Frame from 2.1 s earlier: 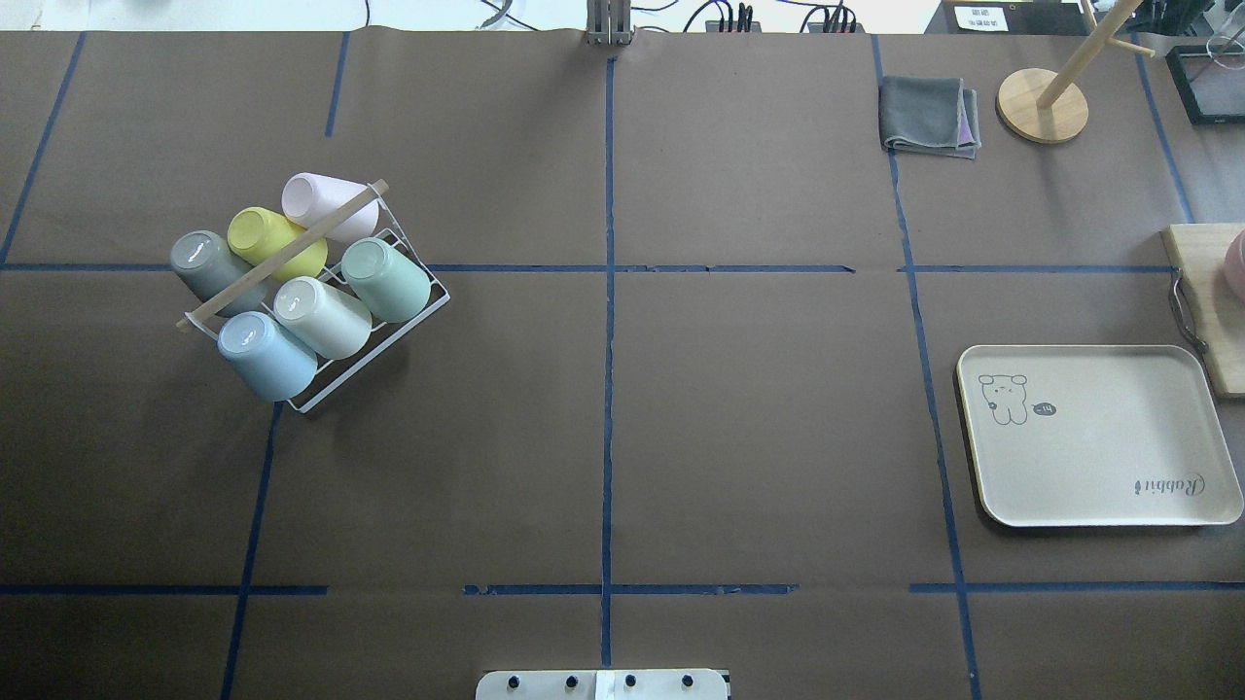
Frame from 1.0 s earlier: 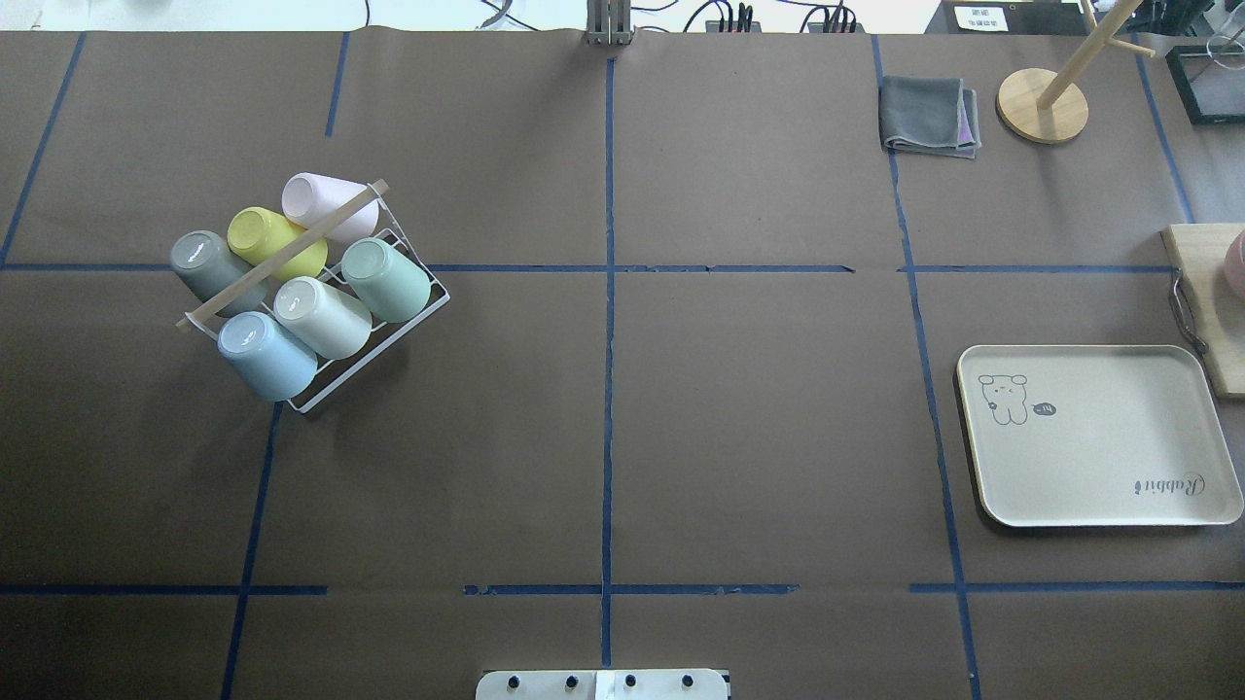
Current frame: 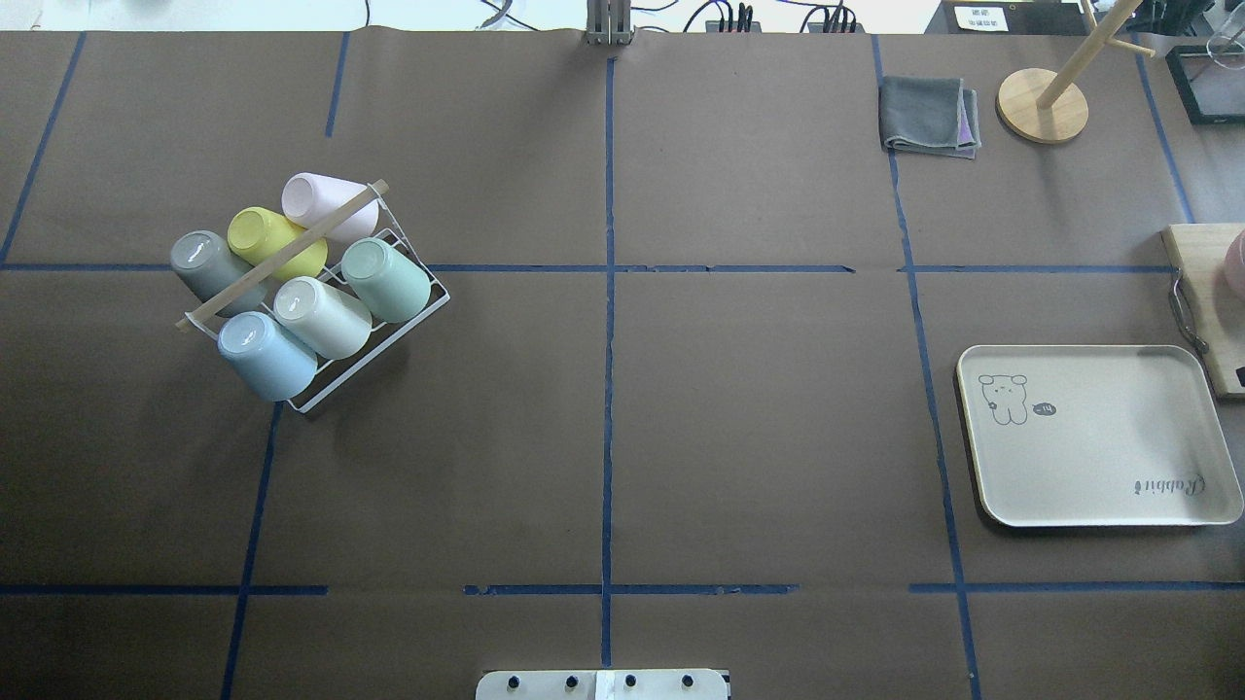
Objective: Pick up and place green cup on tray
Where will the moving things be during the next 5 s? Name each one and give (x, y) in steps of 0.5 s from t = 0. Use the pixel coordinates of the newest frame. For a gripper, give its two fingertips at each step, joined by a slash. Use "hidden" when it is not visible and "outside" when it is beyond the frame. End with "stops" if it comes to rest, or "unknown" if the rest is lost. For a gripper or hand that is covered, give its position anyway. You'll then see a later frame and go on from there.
cream rabbit tray: (1099, 436) (1099, 436) (1099, 436) (1099, 436) (1099, 436) (1090, 433) (1039, 405) (933, 393) (798, 399) (663, 405) (623, 415)
robot's right gripper: (1243, 379)/outside (1198, 395)/outside (1188, 410)/(1242, 412) (1189, 416)/(1234, 418) (1195, 424)/(1227, 425) (1209, 426)/(1211, 426) (1167, 398)/(1170, 398) (1030, 363)/(1032, 363) (864, 370)/(866, 370) (772, 400)/(775, 400) (747, 417)/(749, 417)

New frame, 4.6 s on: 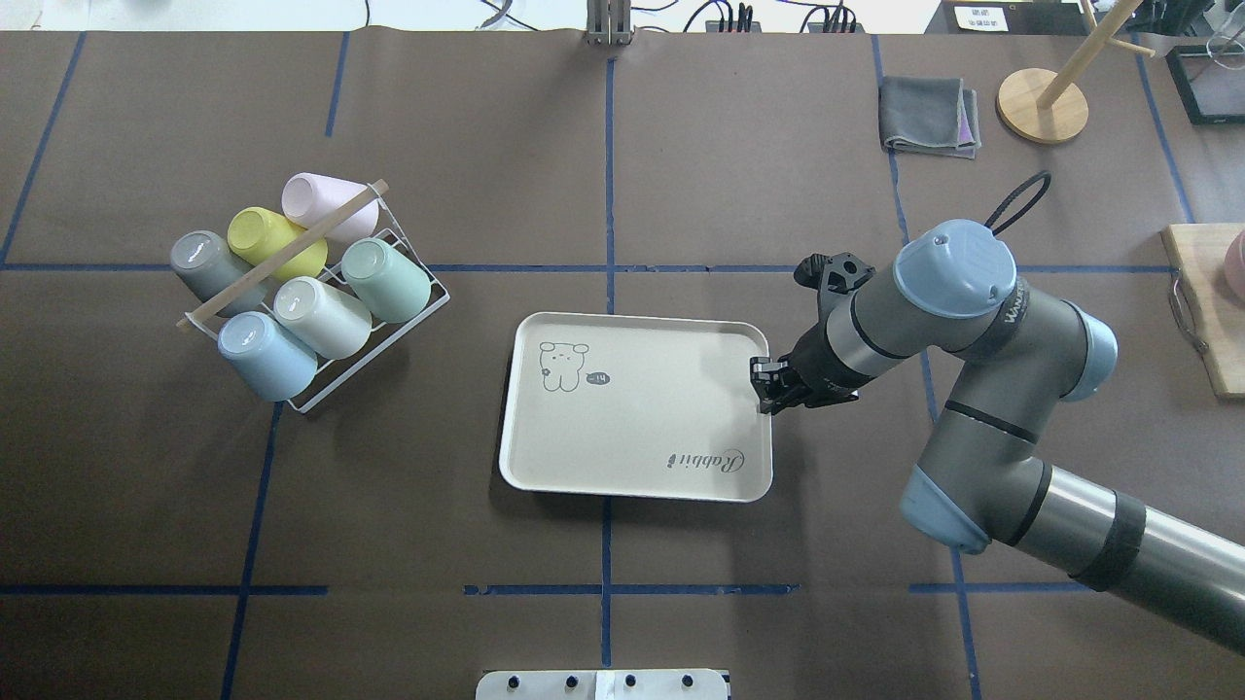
cream rabbit tray: (636, 406) (619, 418) (611, 423) stops
robot's left gripper: outside outside outside outside outside outside/(51, 291) (205, 249)/(267, 302) (320, 261)/(367, 340) (385, 262)/(402, 349) (439, 256)/(408, 330) (468, 273)/(418, 335)
robot's right gripper: (765, 405)/(768, 406) (743, 417)/(746, 417) (735, 416)/(742, 417) (716, 395)/(765, 401) (760, 361)/(827, 374) (820, 337)/(888, 351) (903, 319)/(971, 331) (969, 319)/(1039, 330) (1032, 316)/(1103, 325) (1060, 316)/(1131, 325) (1070, 323)/(1142, 333)

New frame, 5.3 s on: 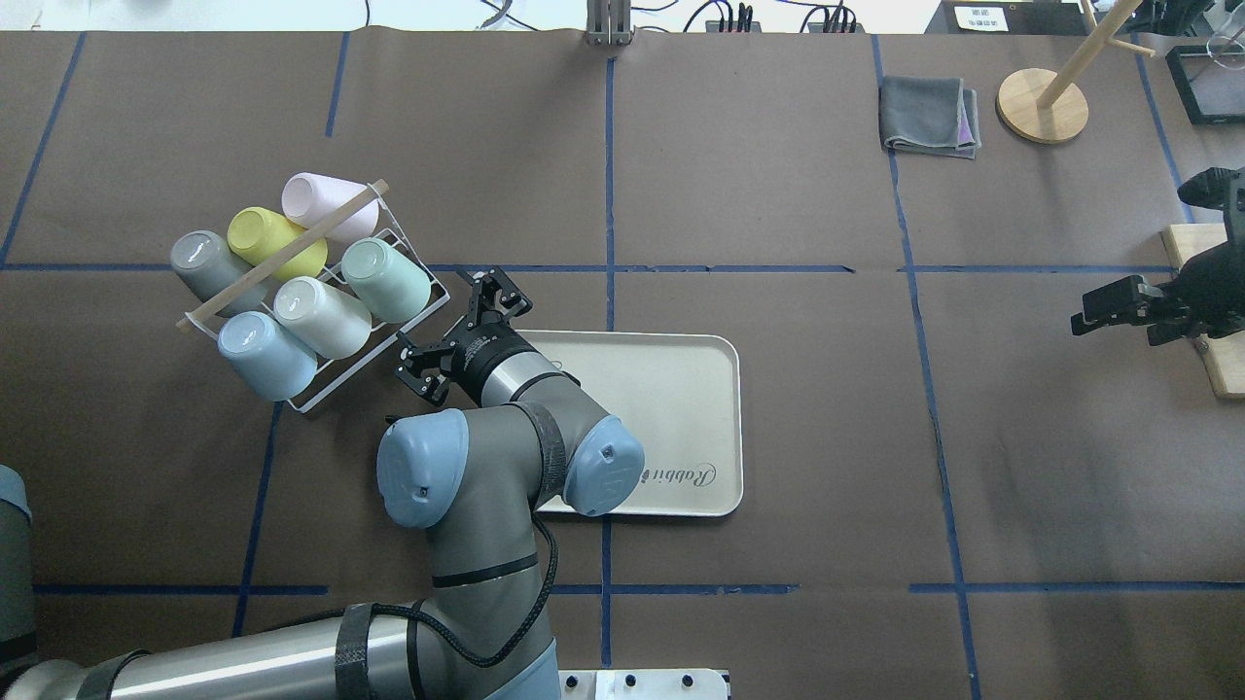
mint green cup: (385, 280) (385, 280) (385, 280) (385, 278) (384, 279) (382, 280) (379, 282) (379, 282) (379, 275) (355, 260) (382, 264)
robot's left gripper: (459, 278)/(404, 335) (450, 268)/(393, 321) (446, 262)/(389, 313) (439, 260)/(380, 309) (428, 262)/(369, 309) (419, 265)/(359, 312) (408, 264)/(348, 311) (410, 263)/(352, 309) (406, 260)/(361, 297) (389, 247)/(347, 283) (380, 222)/(342, 266)

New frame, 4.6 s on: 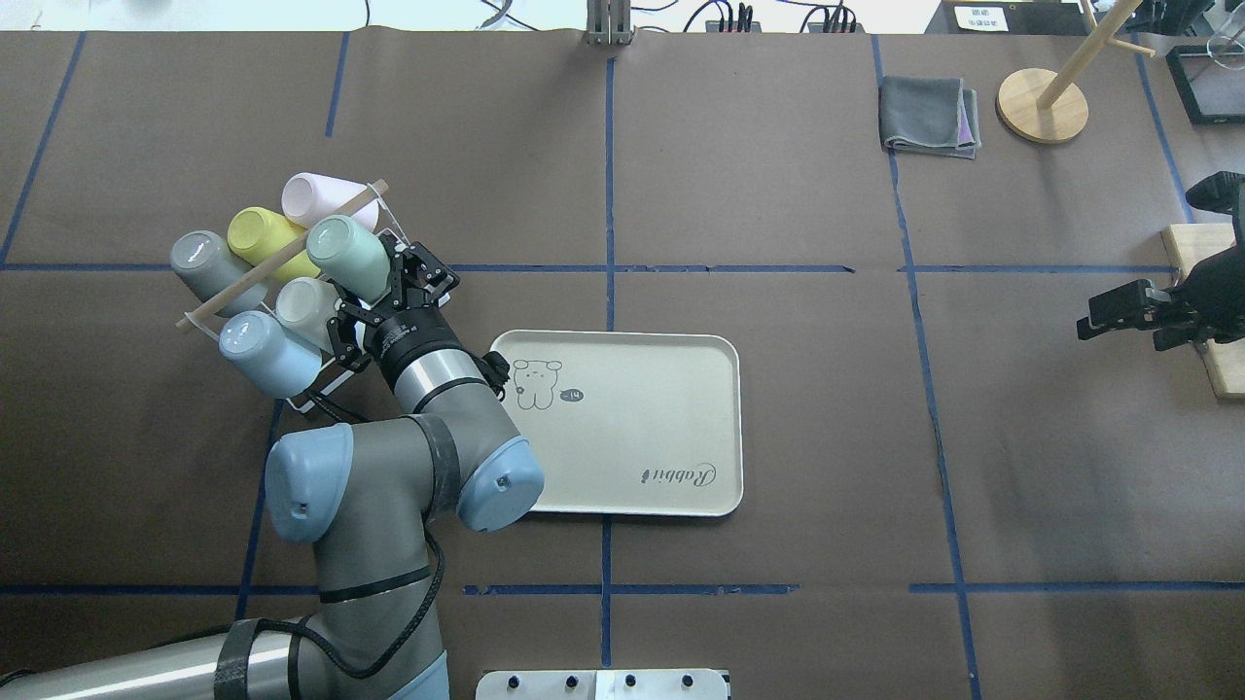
mint green cup: (350, 257) (390, 266) (433, 275) (526, 289) (583, 306) (600, 321) (609, 354) (616, 372) (620, 380) (625, 387) (626, 389)
robot's left gripper: (384, 243)/(342, 280) (382, 218)/(348, 265) (447, 241)/(460, 297) (524, 274)/(567, 316) (567, 291)/(616, 325) (579, 307)/(628, 337) (588, 341)/(635, 370) (601, 356)/(648, 384) (603, 366)/(650, 392) stops

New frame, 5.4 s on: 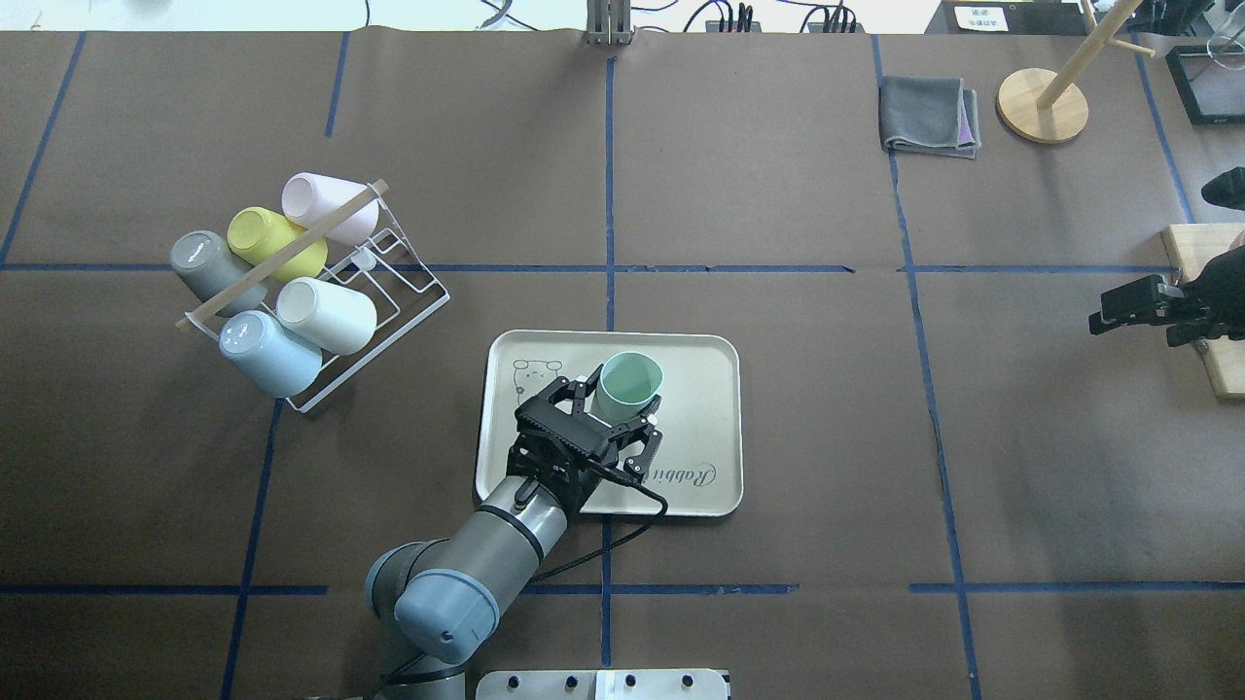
robot's left gripper: (607, 372)/(655, 399) (604, 372)/(656, 402) (603, 372)/(657, 403) (600, 372)/(659, 407) (611, 352)/(679, 393) (562, 254)/(638, 303) (437, 171)/(511, 219) (222, 100)/(294, 143) outside/(6, 142) outside outside
robot's right gripper: (1093, 327)/(1166, 338) (1094, 326)/(1167, 337) (1093, 326)/(1166, 337) (1093, 327)/(1166, 338) (1093, 327)/(1166, 338) (1107, 316)/(1180, 327) (1160, 306)/(1235, 313) (1199, 304)/outside outside outside outside

